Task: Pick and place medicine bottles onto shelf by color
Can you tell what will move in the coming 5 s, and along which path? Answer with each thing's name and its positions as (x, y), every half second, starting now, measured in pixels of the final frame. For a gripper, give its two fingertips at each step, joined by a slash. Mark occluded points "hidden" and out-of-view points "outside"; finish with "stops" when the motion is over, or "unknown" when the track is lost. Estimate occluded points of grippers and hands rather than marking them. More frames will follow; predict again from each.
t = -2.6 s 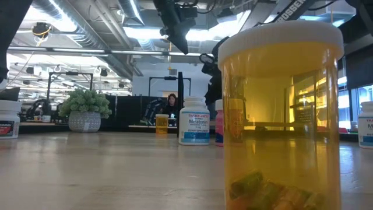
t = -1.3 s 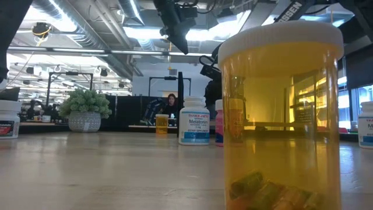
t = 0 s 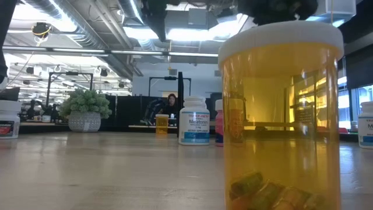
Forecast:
robot's left gripper: (165, 40)/(165, 40) (167, 35)/(167, 35) (162, 34)/(162, 34) (160, 30)/(160, 30) (160, 30)/(160, 30) (160, 30)/(160, 30) (160, 30)/(160, 30) (160, 30)/(160, 30) (162, 24)/(162, 24) (163, 19)/(163, 19) (163, 19)/(163, 19)
robot's right gripper: (258, 53)/(247, 60) (252, 43)/(244, 53) (245, 59)/(236, 68) (240, 81)/(231, 88) (236, 85)/(229, 91) (232, 82)/(221, 90) (238, 95)/(223, 102) (236, 103)/(222, 108) (233, 109)/(220, 112) (231, 116)/(219, 119) (227, 117)/(219, 119)

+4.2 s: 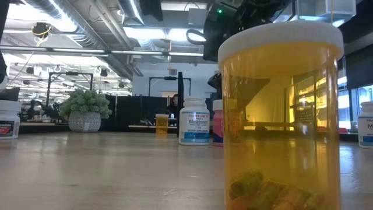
pink medicine bottle: (224, 123) (223, 122) (221, 122) (220, 110) (214, 94) (204, 84) (201, 97) (201, 108) stops
robot's left gripper: (163, 19)/(163, 19) (163, 19)/(163, 19) (163, 19)/(163, 19) (163, 19)/(163, 19) (161, 20)/(161, 20) (161, 20)/(161, 20) (163, 27)/(163, 27) stops
robot's right gripper: (232, 112)/(219, 116) (228, 116)/(219, 118) (227, 117)/(219, 119) (230, 114)/(223, 115) (217, 81)/(211, 84) (207, 77)/(203, 78) (204, 94)/(202, 94) (204, 104)/(202, 104) (203, 104)/(201, 103) (203, 104)/(200, 103) (201, 100)/(199, 99)

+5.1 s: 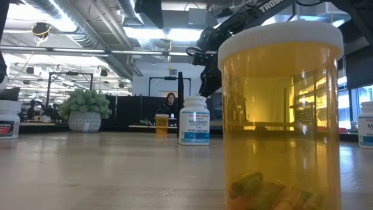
robot's left gripper: (163, 28)/(163, 28) (163, 28)/(163, 28) (163, 28)/(163, 28) (163, 28)/(163, 28) (163, 28)/(163, 28) (163, 28)/(163, 28) (163, 28)/(163, 28) (161, 24)/(161, 24) (162, 18)/(162, 18) (162, 12)/(162, 12) (161, 11)/(161, 11)
robot's right gripper: (201, 100)/(199, 99) (201, 100)/(199, 99) (202, 100)/(201, 100) (202, 101)/(201, 100) (202, 101)/(201, 100) (203, 96)/(202, 95) (206, 62)/(205, 64) (237, 8)/(231, 19) (308, 10)/(298, 26) (348, 18)/(344, 34) outside

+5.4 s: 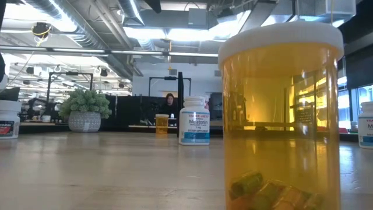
robot's right gripper: outside outside outside outside outside outside outside outside outside (361, 20)/(350, 35) (277, 42)/(273, 49)

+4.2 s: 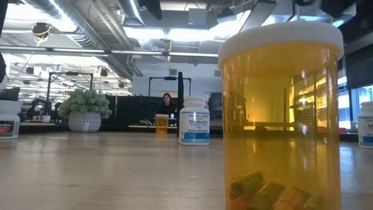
Tums bottle: hidden hidden hidden (256, 78) (266, 90) (274, 100) (276, 106) stops
robot's left gripper: (162, 19)/(162, 19) (162, 19)/(162, 19) (162, 19)/(162, 19) (162, 19)/(162, 19) (169, 18)/(169, 18) (175, 17)/(175, 17) stops
robot's right gripper: outside (311, 26)/(304, 37) (261, 50)/(259, 55) (253, 76)/(252, 77) (263, 89)/(264, 90) (269, 97)/(271, 98) (271, 105)/(272, 105) (272, 105)/(273, 105) (270, 105)/(272, 105) (270, 105)/(272, 105) (275, 105)/(276, 104)

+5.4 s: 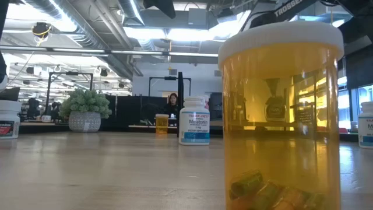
robot's left gripper: (175, 17)/(175, 17) (173, 18)/(173, 18) (158, 18)/(158, 18) (148, 7)/(148, 7) (147, 4)/(147, 4) stops
robot's right gripper: (274, 96)/(275, 95) (257, 67)/(261, 70) (266, 13)/(266, 23) (302, 10)/(303, 25) (246, 36)/(235, 47) (209, 79)/(202, 82) (206, 90)/(198, 96) (203, 103)/(195, 108) (200, 103)/(192, 108) stops

